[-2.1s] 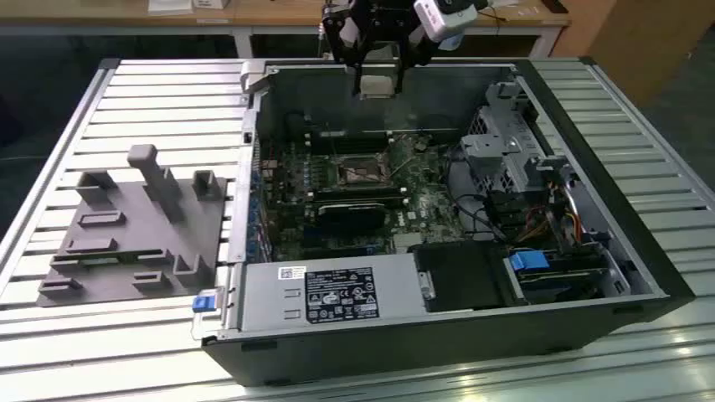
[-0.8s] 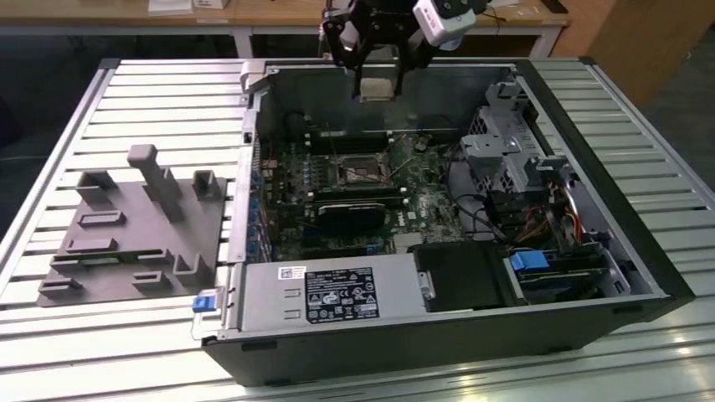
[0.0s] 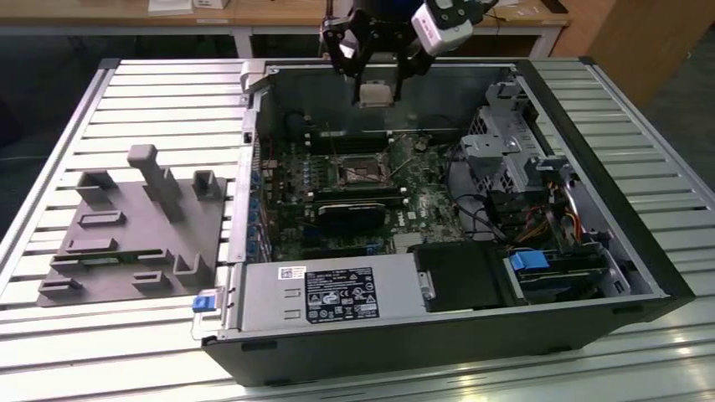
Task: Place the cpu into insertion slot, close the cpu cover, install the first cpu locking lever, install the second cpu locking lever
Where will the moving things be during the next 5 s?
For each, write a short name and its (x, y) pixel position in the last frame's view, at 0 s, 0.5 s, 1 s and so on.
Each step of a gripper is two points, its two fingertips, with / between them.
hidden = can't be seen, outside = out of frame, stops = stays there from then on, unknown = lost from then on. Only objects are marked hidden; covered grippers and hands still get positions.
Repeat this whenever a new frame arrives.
silver CPU chip: (375, 95) (375, 99) (375, 103) (374, 107) (372, 113) (371, 118) (370, 124) (369, 128) stops
gripper: (393, 97)/(360, 97) (393, 101)/(359, 101) (392, 105)/(359, 105) (391, 110)/(358, 110) (389, 115)/(357, 115) (387, 120)/(355, 120) (385, 125)/(353, 125) (384, 130)/(353, 129) (385, 132)/(354, 130) stops

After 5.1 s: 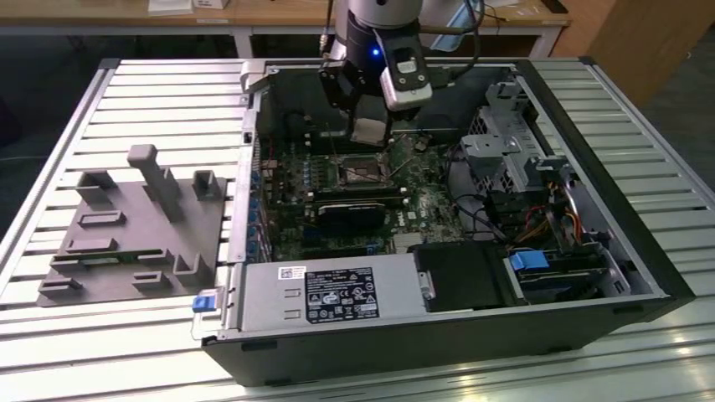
gripper: (387, 135)/(356, 129) (387, 137)/(357, 129) (388, 138)/(359, 129) (388, 140)/(360, 129) (388, 142)/(362, 129) (388, 144)/(363, 130) (388, 146)/(365, 131) (388, 149)/(367, 132) (387, 151)/(368, 133) stops

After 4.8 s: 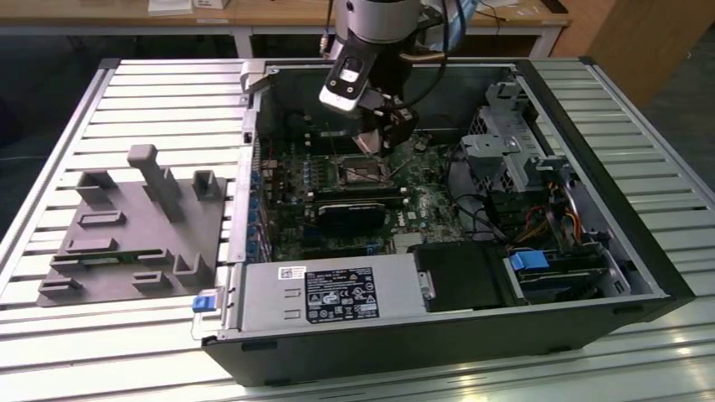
silver CPU chip: (371, 142) (372, 143) (372, 144) (373, 145) (373, 146) (372, 147) (370, 149) (369, 150) (368, 152) stops
gripper: (386, 154)/(371, 135) (385, 156)/(372, 136) (385, 158)/(374, 137) (383, 160)/(376, 139) (383, 162)/(376, 140) (382, 163)/(376, 141) (379, 165)/(374, 143) (378, 166)/(373, 145) stops

